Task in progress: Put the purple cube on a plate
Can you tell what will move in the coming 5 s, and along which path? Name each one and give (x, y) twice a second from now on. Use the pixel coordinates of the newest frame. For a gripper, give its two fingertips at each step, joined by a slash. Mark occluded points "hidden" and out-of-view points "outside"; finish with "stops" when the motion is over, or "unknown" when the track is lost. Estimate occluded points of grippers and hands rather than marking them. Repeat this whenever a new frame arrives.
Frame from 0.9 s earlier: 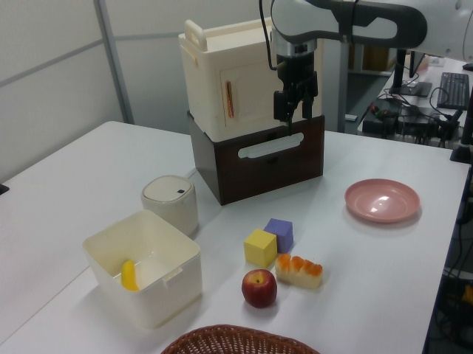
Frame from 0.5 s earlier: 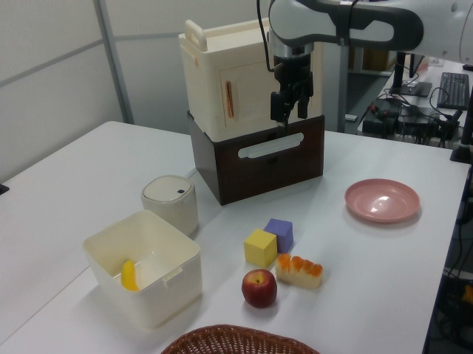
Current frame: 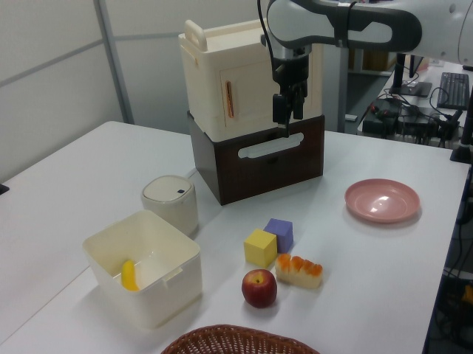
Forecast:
gripper: (298, 119)/(285, 136) (301, 120)/(288, 136) (301, 120)/(288, 137) (294, 131)/(282, 148) (277, 162)/(265, 181) (283, 192)/(275, 210) (296, 212)/(290, 230) (299, 222)/(293, 241) (293, 221)/(285, 241) (286, 221)/(277, 239) (283, 222)/(277, 234)

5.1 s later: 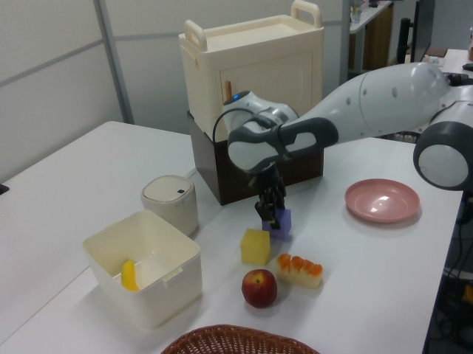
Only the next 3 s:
purple cube: (276, 223) (309, 187) (345, 179) (370, 184) (381, 192) stops
gripper: (284, 215)/(277, 227) (316, 179)/(308, 190) (355, 172)/(348, 182) (376, 173)/(370, 186) (371, 156)/(363, 175) (323, 142)/(318, 162) (293, 143)/(283, 163)

